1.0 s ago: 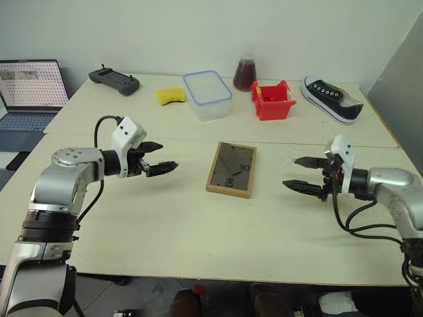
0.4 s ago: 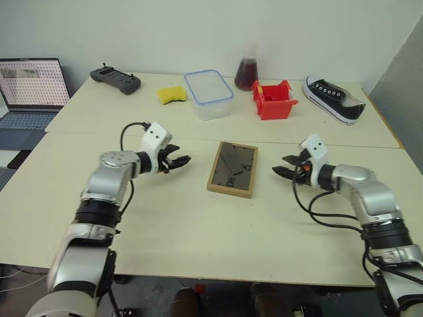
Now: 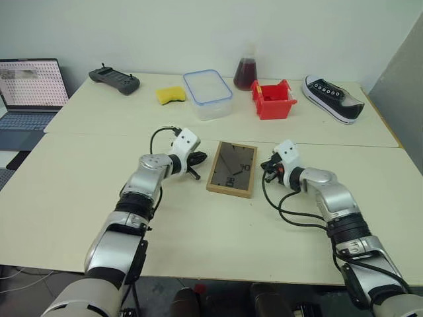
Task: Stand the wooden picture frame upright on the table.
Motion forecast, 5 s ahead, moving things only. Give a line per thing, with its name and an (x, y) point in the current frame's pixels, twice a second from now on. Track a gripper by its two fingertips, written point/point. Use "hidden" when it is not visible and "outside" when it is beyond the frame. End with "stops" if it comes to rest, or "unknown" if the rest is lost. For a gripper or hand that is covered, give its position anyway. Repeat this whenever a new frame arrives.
wooden picture frame: (232, 169) (226, 181) (223, 205) (223, 205) (223, 208) (222, 213) (221, 197) (220, 177) (219, 157) (223, 168) (233, 174)
left gripper: (207, 156)/(202, 154) (206, 174)/(202, 172) (194, 204)/(191, 201) (193, 216)/(189, 214) (208, 222)/(203, 224) (224, 231)/(217, 234) (220, 214)/(214, 217) (216, 193)/(210, 196) (211, 173)/(207, 175) (215, 181)/(210, 183) (223, 185)/(217, 187)
right gripper: (260, 166)/(264, 164) (249, 174)/(252, 172) (258, 195)/(260, 193) (262, 200)/(265, 199) (250, 200)/(253, 199) (241, 199)/(243, 197) (230, 188)/(237, 182) (216, 174)/(229, 162) (203, 160)/(221, 143) (264, 166)/(276, 138) (254, 133)/(252, 162)

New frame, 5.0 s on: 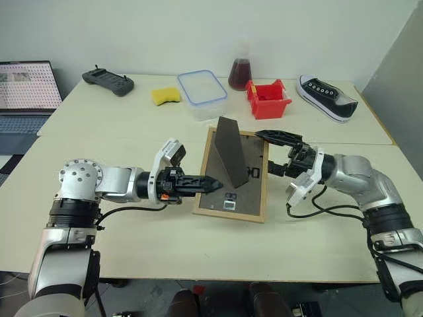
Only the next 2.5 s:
wooden picture frame: (233, 174) (239, 180) (245, 152) (238, 141) (234, 150) (233, 153)
left gripper: (223, 185)/(217, 187) (229, 191)/(223, 193) (214, 173)/(208, 177) (206, 162)/(190, 151) (200, 171)/(181, 155) (194, 174)/(175, 157)
right gripper: (254, 133)/(252, 162) (247, 150)/(249, 158) (248, 157)/(253, 153) (237, 164)/(244, 157) (234, 175)/(242, 165) (247, 185)/(256, 169)

